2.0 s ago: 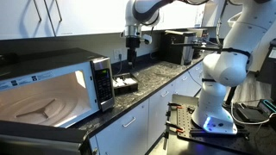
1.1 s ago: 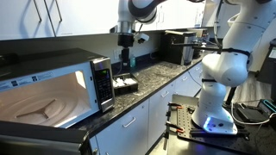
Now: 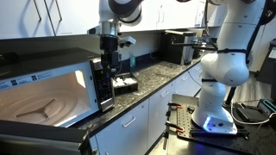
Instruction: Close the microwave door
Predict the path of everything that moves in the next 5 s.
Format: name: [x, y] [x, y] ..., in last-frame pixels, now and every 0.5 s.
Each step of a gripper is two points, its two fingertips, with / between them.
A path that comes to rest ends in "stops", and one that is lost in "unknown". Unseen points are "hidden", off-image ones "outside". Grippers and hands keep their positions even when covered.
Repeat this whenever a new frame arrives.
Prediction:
gripper: [105, 75]/[112, 77] [95, 85]/[108, 88] [73, 92]/[92, 94] [42, 84]/[71, 86] [36, 86]/[68, 87] [18, 97]/[63, 97] outside/[49, 107] outside/[19, 121] outside outside outside

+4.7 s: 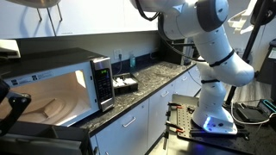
black and steel microwave door: [41, 143] [44, 140] [47, 138] [49, 136] [51, 131] [51, 123] [51, 118] [50, 115] [49, 113] [49, 110] [48, 109]
gripper: outside outside [62, 133]/[63, 133] [101, 111]/[102, 111] [114, 100]/[115, 100] [108, 88]/[109, 88] [103, 73]/[103, 73] [97, 77]/[97, 77] [94, 73]/[94, 73] [83, 80]/[83, 80] [86, 84]/[86, 84]

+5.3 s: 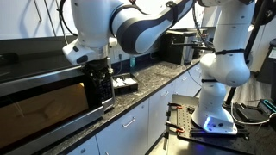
gripper: [98, 82]/[98, 83] [106, 82]/[106, 82] [105, 82]/[105, 82] [99, 76]/[99, 76] [93, 73]/[94, 73] [93, 72]/[93, 72] [94, 72]/[95, 72] [103, 67]/[103, 67] [103, 68]/[103, 68] [101, 77]/[101, 77] [91, 77]/[91, 77]

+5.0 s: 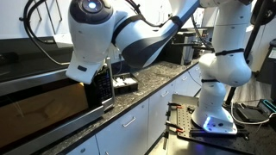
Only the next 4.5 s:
gripper: [91, 77]/[91, 77] [87, 76]/[87, 76] [87, 76]/[87, 75] [88, 75]/[88, 75] [97, 80]/[97, 80] [117, 91]/[118, 90] [142, 98]/[142, 98] [154, 95]/[154, 95] [144, 90]/[148, 91] [121, 85]/[133, 92]

